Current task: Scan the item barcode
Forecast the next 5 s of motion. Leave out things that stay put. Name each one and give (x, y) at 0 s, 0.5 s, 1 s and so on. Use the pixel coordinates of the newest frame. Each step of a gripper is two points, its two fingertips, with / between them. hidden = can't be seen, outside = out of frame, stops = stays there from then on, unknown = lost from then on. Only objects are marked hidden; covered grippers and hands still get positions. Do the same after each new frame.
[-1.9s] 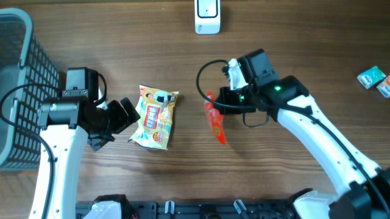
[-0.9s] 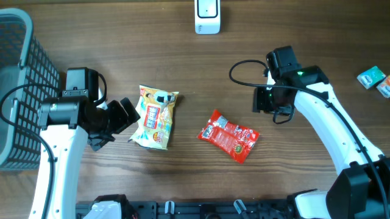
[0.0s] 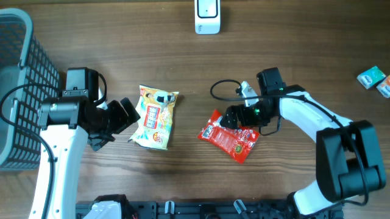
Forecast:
red snack packet: (229, 136) (228, 139) (229, 136) (230, 132) (235, 81) (240, 30) (234, 9) (220, 9) (200, 11) (217, 9) (233, 7)
robot's right gripper: (221, 125)/(241, 123) (224, 136)/(239, 138) (228, 139)/(231, 140) (232, 126)/(232, 126) (250, 73)/(250, 73) (238, 23)/(239, 23) outside (202, 9)/(202, 9) (196, 14)/(196, 14) (215, 6)/(215, 6) (228, 4)/(228, 4)

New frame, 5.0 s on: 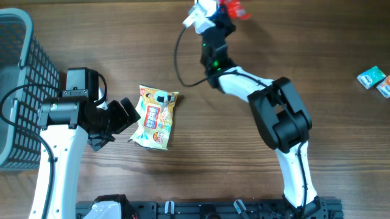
red snack packet: (233, 7) (343, 38) (386, 81) hidden (388, 117) stops
robot's left gripper: (111, 137)/(138, 117) (111, 137)/(138, 117) (111, 137)/(138, 117) (111, 137)/(138, 117) (111, 137)/(138, 117) (112, 137)/(138, 117) (112, 137)/(138, 117) (112, 137)/(138, 117) (112, 137)/(138, 117) (107, 137)/(135, 118) (124, 118)/(149, 101)
robot's right gripper: (228, 4)/(228, 4) (353, 33)/(354, 33) outside outside (381, 62)/(388, 62) (328, 45)/(342, 42) (243, 49)/(269, 51) (189, 85)/(198, 85) (199, 92)/(218, 96) (271, 73)/(292, 90) (274, 50)/(294, 66)

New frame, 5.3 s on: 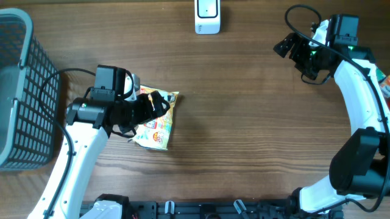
yellow printed wipes pack: (155, 117) (155, 117) (151, 131) (151, 134) (151, 134) (151, 134) (151, 127) (151, 122) (151, 126) stops
robot's left gripper: (143, 118)/(167, 107) (144, 122)/(144, 122) (142, 145)/(142, 145) (139, 149)/(139, 149) (147, 165)/(147, 165) (144, 153)/(144, 153) (169, 143)/(169, 143) (144, 131)/(144, 131) (148, 141)/(148, 141) (144, 131)/(144, 131) (136, 118)/(136, 118)

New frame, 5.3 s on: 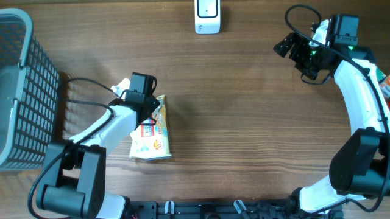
yellow printed wipes pack: (149, 127) (148, 126) (148, 123) (149, 118) (146, 118) (141, 122) (146, 117) (167, 111) (200, 108) (200, 108) (196, 108)
robot's left gripper: (146, 106)/(146, 106) (148, 86)/(148, 86) (143, 104)/(143, 104) (158, 82)/(158, 82) (134, 110)/(134, 110) (124, 128)/(124, 128) (137, 106)/(137, 106) (177, 104)/(177, 104) (202, 105)/(202, 105) (191, 102)/(191, 102) (182, 96)/(182, 96)

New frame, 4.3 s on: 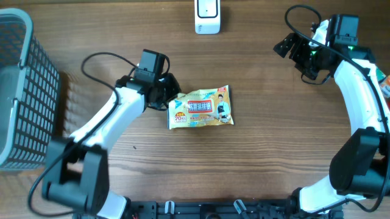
yellow printed wipes pack: (200, 108) (198, 109) (192, 108) (184, 106) (180, 106) (179, 106) (179, 106) (178, 107) (177, 107) (175, 108) (173, 109)
robot's left gripper: (177, 93)/(177, 93) (186, 106)/(186, 106) (185, 90)/(185, 90) (169, 109)/(169, 109) (155, 102)/(155, 102) (146, 116)/(146, 116) (178, 106)/(178, 106) (178, 108)/(178, 108) (99, 121)/(124, 97) stops
robot's right gripper: (274, 48)/(295, 64) (274, 48)/(295, 64) (274, 48)/(295, 64) (274, 48)/(295, 64) (274, 48)/(295, 64) (275, 48)/(295, 64) (274, 48)/(295, 64) (274, 48)/(295, 64) (276, 46)/(293, 66) (203, 87)/(227, 88) (183, 108)/(205, 106)

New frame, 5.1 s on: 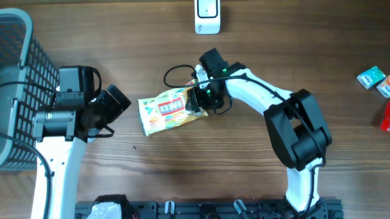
yellow printed wipes pack: (172, 109) (196, 105) (220, 96) (220, 96) (220, 96) (218, 96) (209, 99) (256, 68) (210, 99) (218, 103) (197, 121)
robot's right gripper: (187, 108)/(199, 107) (223, 102)/(223, 102) (226, 94)/(252, 95) (187, 106)/(212, 108) (233, 85)/(258, 91) (236, 87)/(258, 91) (229, 98)/(230, 98) (259, 62)/(260, 62) (226, 89)/(226, 89) (232, 90)/(232, 90) (243, 77)/(243, 77)

